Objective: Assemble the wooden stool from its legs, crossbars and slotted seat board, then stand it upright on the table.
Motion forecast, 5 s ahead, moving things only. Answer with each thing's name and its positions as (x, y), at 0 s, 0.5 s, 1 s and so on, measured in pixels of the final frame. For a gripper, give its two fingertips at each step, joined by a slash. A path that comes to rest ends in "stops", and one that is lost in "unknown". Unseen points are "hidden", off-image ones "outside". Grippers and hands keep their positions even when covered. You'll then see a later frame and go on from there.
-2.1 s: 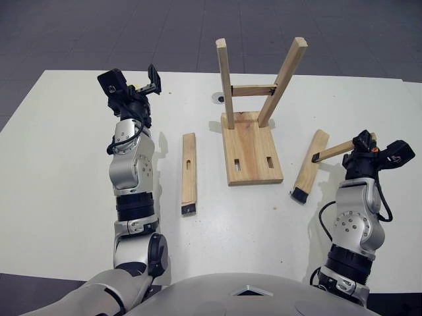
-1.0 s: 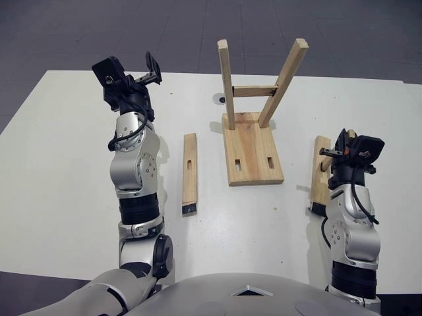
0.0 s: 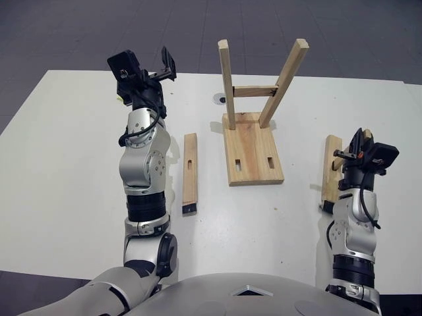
wooden leg with crossbar: (338, 168) (339, 168) (340, 167) (341, 167) (340, 167) (340, 167) (340, 167) (340, 167) (340, 167) (341, 163) (344, 155)
left gripper: (121, 59)/(164, 46) (121, 59)/(163, 46) (120, 59)/(162, 46) (119, 58)/(161, 44) (119, 56)/(161, 40) (117, 57)/(158, 39) (115, 62)/(155, 46) (109, 67)/(149, 49) (106, 75)/(145, 55) (114, 80)/(154, 62) (123, 83)/(164, 66)
right gripper: (361, 128)/(372, 134) (350, 137)/(367, 144) (340, 147)/(361, 154) (334, 153)/(358, 160) outside (358, 90)/(409, 97) (373, 67)/(416, 76) (371, 70)/(404, 77) (320, 166)/(358, 164) (323, 170)/(350, 168) (330, 165)/(351, 164)

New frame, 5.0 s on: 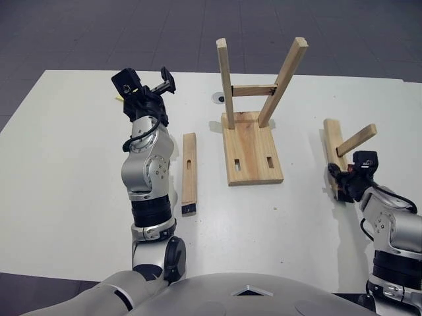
wooden stool seat with two legs: (256, 121) (256, 121) (256, 121) (256, 121) (256, 121) (256, 121) (256, 121) (256, 121) (251, 113) (249, 108) (250, 106)
wooden leg with crossbar: (344, 155) (380, 18) (336, 32) (321, 45) (310, 53) (295, 57) (240, 57) (222, 84) (220, 95) (217, 102) (213, 104)
left gripper: (123, 83)/(164, 66) (224, 0)/(260, 0) (259, 0)/(290, 0) (270, 0)/(288, 0) (266, 0)/(278, 0) (252, 0)/(262, 0) (191, 8)/(202, 3) (185, 51)/(197, 45) (187, 64)/(199, 60) (185, 72)/(197, 69) (179, 76)/(192, 73)
right gripper: (330, 165)/(351, 164) (349, 26)/(382, 19) (299, 61)/(329, 47) (290, 74)/(319, 59) (285, 84)/(311, 68) (278, 97)/(299, 78) (286, 171)/(303, 143) (265, 192)/(282, 169) (251, 177)/(271, 158) (244, 169)/(266, 153) (243, 166)/(267, 151)

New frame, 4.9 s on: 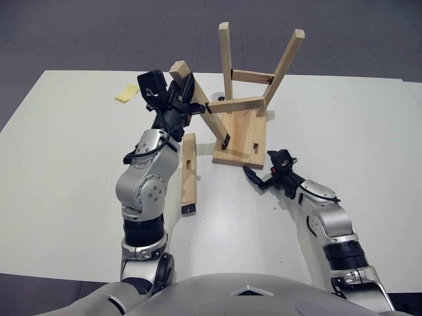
wooden stool seat with two legs: (250, 106) (251, 105) (253, 105) (260, 106) (262, 108) (265, 108) (268, 109) stops
wooden leg with crossbar: (214, 104) (210, 105) (211, 105) (227, 108) (231, 111) (234, 114) (237, 115) (239, 116) stops
slotted wooden leg: (189, 173) (189, 173) (189, 173) (189, 173) (189, 173) (189, 173) (189, 173) (189, 173) (193, 169) (198, 164) (199, 160)
left gripper: (180, 76)/(193, 73) (176, 78)/(188, 74) (177, 80)/(188, 77) (199, 78)/(213, 76) (208, 80)/(222, 78) (211, 86)/(224, 84) (215, 85)/(229, 84) (216, 107)/(234, 106) (208, 129)/(227, 131) (197, 151)/(217, 155) (190, 162)/(209, 167)
right gripper: (243, 166)/(267, 151) (243, 164)/(268, 151) (243, 163)/(269, 151) (241, 156)/(269, 139) (219, 154)/(245, 135) (216, 152)/(242, 135) (212, 145)/(238, 128) (211, 142)/(237, 123) (210, 140)/(236, 120) (210, 138)/(236, 118) (214, 140)/(240, 120)

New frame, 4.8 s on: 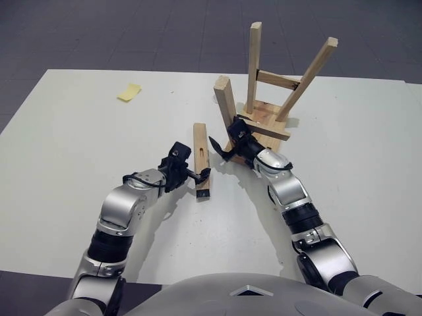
slotted wooden leg: (201, 161) (197, 159) (193, 158) (179, 152) (61, 20) (201, 27) (285, 33) (284, 35) (326, 31) (336, 76) (328, 125)
left gripper: (191, 164)/(210, 169) (188, 160)/(206, 164) (185, 155)/(202, 159) (167, 151)/(185, 155) (38, 0)/(63, 0) (183, 15)/(204, 31) (269, 26)/(287, 51) (267, 30)/(285, 54) (220, 10)/(260, 18) (148, 37)/(195, 30) (102, 74)/(143, 59)
right gripper: (209, 136)/(236, 117) (221, 146)/(247, 126) (232, 157)/(257, 135) (258, 161)/(288, 143) (332, 86)/(369, 84) (345, 32)/(384, 31) (348, 0)/(385, 0) (338, 0)/(366, 0) (395, 0)/(402, 0) (385, 48)/(390, 54) (352, 97)/(361, 110)

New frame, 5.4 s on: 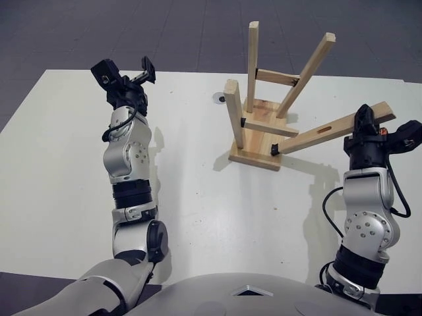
wooden stool seat with two legs: (270, 104) (276, 102) (280, 101) (281, 100) (281, 99) (278, 96) (277, 92) (275, 91) (272, 91) stops
wooden leg with crossbar: (249, 119) (262, 120) (268, 118) (269, 117) (268, 115) (266, 109) (263, 103) (262, 102) (258, 102) stops
slotted wooden leg: (335, 128) (340, 118) (342, 113) (341, 115) (338, 116) (333, 110) (329, 103) (326, 101) (323, 102) stops
left gripper: (105, 72)/(146, 56) (123, 64)/(164, 52) (131, 64)/(173, 53) (135, 62)/(178, 52) (142, 59)/(186, 51) (166, 53)/(213, 49) (173, 53)/(222, 49) (179, 56)/(227, 55) (182, 55)/(230, 54) (242, 41)/(271, 78) (281, 50)/(293, 101)
right gripper: (365, 104)/(371, 117) (365, 89)/(374, 102) (364, 84)/(374, 98) (361, 87)/(373, 100) (357, 90)/(370, 102) (351, 82)/(364, 94) (346, 74)/(359, 85) (341, 73)/(354, 83) (335, 76)/(349, 87) (332, 77)/(346, 88) (331, 77)/(346, 88)

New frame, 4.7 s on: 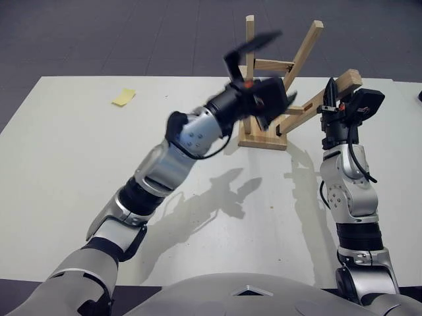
wooden leg with crossbar: (256, 103) (256, 103) (256, 103) (256, 102) (258, 100) (258, 99) (258, 98) (257, 97) (260, 97) (267, 101) (274, 105)
slotted wooden leg: (320, 102) (320, 102) (320, 102) (319, 101) (317, 100) (315, 97) (313, 95) (313, 94) (315, 92) (320, 93) (326, 94)
left gripper: (282, 32)/(297, 93) (280, 62)/(290, 106) (277, 87)/(283, 115) (272, 96)/(275, 109) (273, 93)/(276, 107) (273, 92)/(276, 106) (273, 91)/(276, 105) (276, 85)/(281, 103) (285, 59)/(301, 92) (239, 38)/(270, 59) (194, 17)/(239, 26)
right gripper: (332, 78)/(346, 88) (331, 77)/(346, 88) (331, 77)/(345, 87) (330, 76)/(345, 87) (326, 75)/(342, 85) (323, 72)/(340, 81) (315, 73)/(336, 80) (306, 80)/(333, 83) (307, 78)/(350, 72) (314, 71)/(358, 71) (320, 65)/(366, 70)

